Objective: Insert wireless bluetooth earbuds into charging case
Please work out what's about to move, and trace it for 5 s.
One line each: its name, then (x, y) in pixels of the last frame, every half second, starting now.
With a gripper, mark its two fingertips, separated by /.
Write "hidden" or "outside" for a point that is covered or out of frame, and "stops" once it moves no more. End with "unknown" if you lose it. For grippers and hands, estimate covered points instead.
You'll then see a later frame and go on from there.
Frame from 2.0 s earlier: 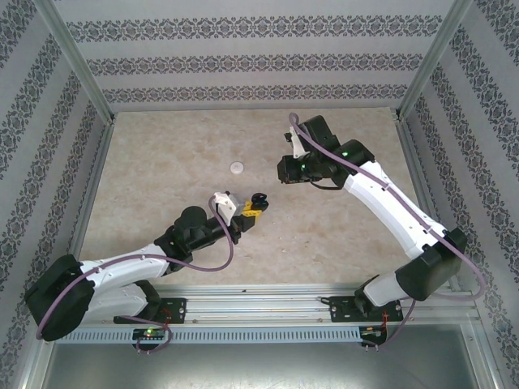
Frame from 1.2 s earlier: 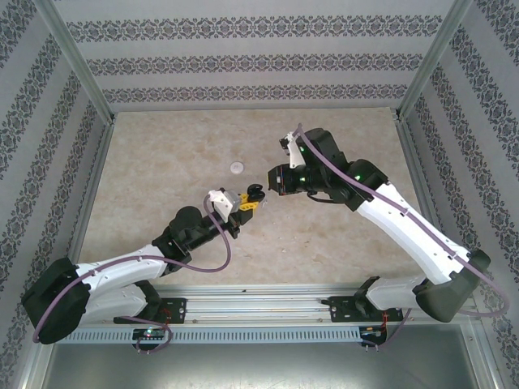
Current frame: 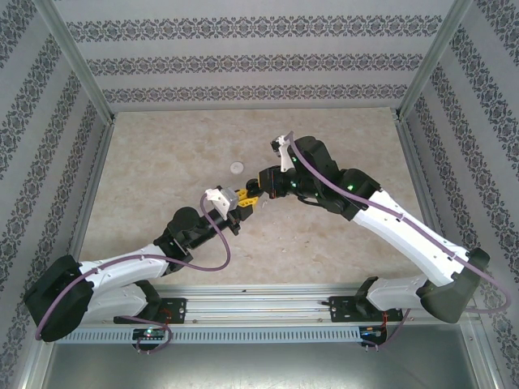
black charging case: (254, 188) (254, 188) (253, 187) (253, 187) (255, 186) (256, 185) (266, 184) (271, 185) (268, 187) (262, 185) (230, 177)
robot's left gripper: (254, 194)/(256, 196) (254, 195)/(256, 197) (253, 194)/(255, 196) (253, 193)/(255, 196) (253, 194)/(255, 196) (255, 191)/(257, 193) (266, 190)/(267, 193) (271, 189)/(272, 192) (268, 189)/(269, 192) (261, 188)/(263, 190) (234, 181)/(236, 182)
robot's right gripper: (258, 179)/(261, 179) (257, 179)/(260, 179) (256, 181)/(259, 181) (254, 186)/(256, 185) (251, 188)/(259, 186) (248, 181)/(261, 178) (265, 157)/(274, 158) (262, 171)/(268, 173) (262, 175)/(268, 176) (267, 182)/(273, 184) (279, 182)/(287, 184)

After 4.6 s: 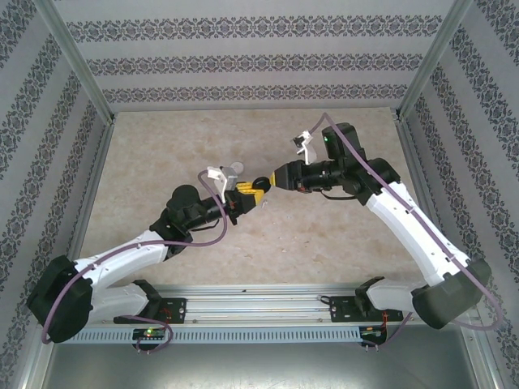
black charging case: (261, 185) (222, 175) (219, 182) (215, 190) stops
robot's left gripper: (260, 188)/(261, 190) (223, 180)/(225, 180) (214, 193)/(215, 192) (207, 197)/(216, 193) (201, 170)/(213, 169) (227, 167)/(239, 168) (235, 159)/(247, 159) (237, 170)/(247, 170) (238, 191)/(249, 190) (215, 180)/(228, 179) (200, 191)/(213, 189)
robot's right gripper: (269, 183)/(275, 184) (280, 185)/(288, 187) (276, 190)/(285, 193) (270, 191)/(279, 194) (267, 186)/(277, 189) (271, 185)/(281, 189) (274, 188)/(284, 191) (276, 193)/(286, 197) (274, 197)/(284, 200) (246, 179)/(259, 179) (230, 177)/(245, 173)

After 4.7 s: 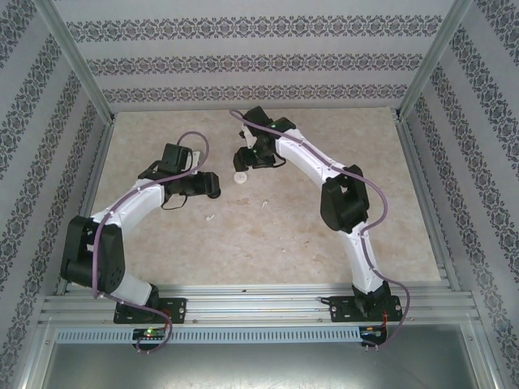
white charging case: (240, 177) (240, 177) (240, 177) (242, 177) (242, 176) (245, 170) (251, 166) (253, 163) (254, 160) (251, 155) (250, 151)
robot's left gripper: (205, 185)/(218, 183) (200, 197)/(213, 194) (200, 198)/(213, 195) (200, 200)/(213, 197) (204, 197)/(215, 194) (232, 183)/(242, 187) (241, 166)/(252, 171) (252, 162)/(259, 165) (256, 160)/(259, 161) (247, 152)/(249, 154) (251, 153)/(251, 154)
robot's right gripper: (238, 170)/(253, 168) (232, 182)/(248, 177) (231, 182)/(248, 177) (234, 180)/(246, 176) (236, 186)/(247, 184) (237, 165)/(248, 169) (245, 162)/(255, 168) (246, 161)/(256, 166) (246, 157)/(259, 164) (275, 139)/(286, 145) (258, 143)/(262, 146)

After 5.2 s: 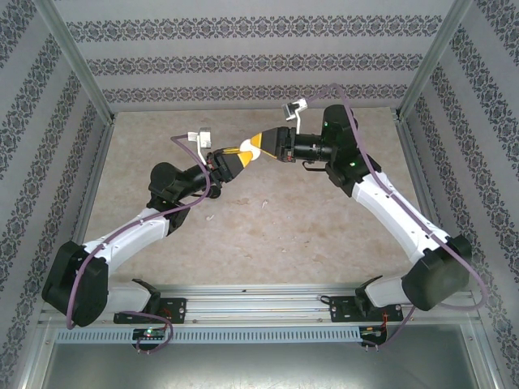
white charging case: (250, 150) (249, 148) (249, 149) (250, 155) (250, 159) (249, 160) (249, 160) (250, 160) (248, 165) (243, 172) (221, 178)
robot's left gripper: (250, 150)/(251, 152) (249, 149)/(249, 151) (250, 150)/(250, 151) (237, 151)/(240, 155) (241, 159)/(242, 163) (245, 158)/(245, 161) (247, 158)/(247, 161) (248, 161)/(248, 163) (247, 165)/(247, 166) (242, 174)/(242, 176) (220, 182)/(221, 184)
robot's right gripper: (252, 144)/(254, 147) (249, 145)/(250, 147) (249, 145)/(250, 146) (251, 151)/(252, 150) (250, 156)/(252, 155) (249, 156)/(251, 155) (249, 156)/(250, 155) (248, 156)/(250, 155) (248, 158)/(251, 157) (248, 161)/(253, 161) (250, 164)/(257, 166)

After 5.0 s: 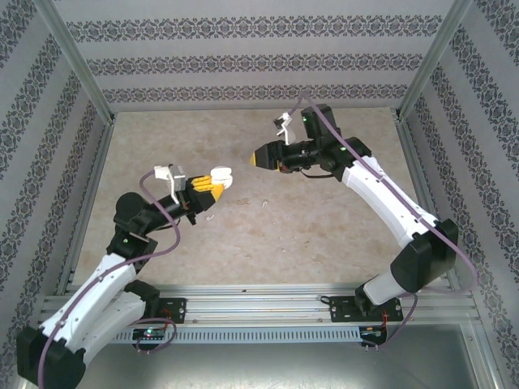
white charging case: (221, 178) (198, 198) (194, 204) (191, 211) (191, 214) (192, 214) (198, 212) (206, 208) (208, 206) stops
white earbud: (210, 217) (210, 217) hidden hidden hidden hidden (262, 215) stops
robot's left gripper: (220, 181)/(221, 184) (197, 202)/(199, 204) (189, 216)/(191, 219) (188, 218)/(190, 220) (189, 219)/(191, 221) (189, 219)/(191, 221) (196, 216)/(198, 218) (205, 212)/(207, 214) (207, 210)/(209, 212) stops
robot's right gripper: (250, 163)/(258, 166) (215, 212)/(225, 208) (203, 221)/(210, 214) (204, 222)/(211, 213) (202, 226)/(209, 218) (206, 223)/(209, 218) (251, 214)/(256, 213) (249, 212)/(261, 213) (253, 207)/(263, 203) (252, 215)/(260, 210) (253, 218)/(260, 213)

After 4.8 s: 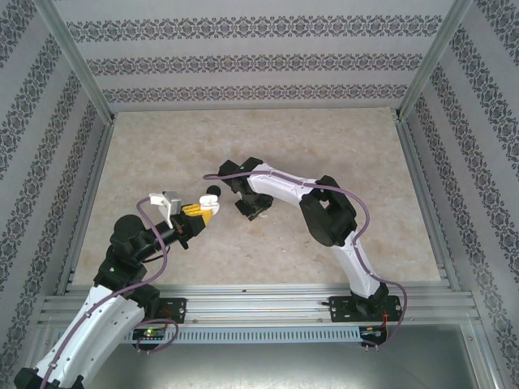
white charging case: (209, 206) (210, 205) (212, 204) (216, 199) (224, 184) (230, 169) (233, 165) stops
white earbud: (263, 216) (262, 216) (265, 214) (267, 202) (261, 179) (251, 167) (242, 161) (236, 158) (233, 160) (235, 163) (235, 165)
robot's left gripper: (208, 210)/(210, 211) (209, 209)/(210, 211) (209, 209)/(210, 210) (214, 205)/(216, 206) (222, 187)/(224, 189) (230, 172)/(232, 174) (231, 169)/(233, 171) stops
robot's right gripper: (253, 218)/(260, 213) (254, 219)/(260, 215) (255, 219)/(259, 216) (258, 199)/(263, 199) (260, 171)/(264, 173) (244, 162)/(248, 165) (241, 156)/(243, 158) (234, 152)/(237, 155) (230, 157)/(232, 159) (233, 158)/(235, 161) (234, 159)/(239, 163)

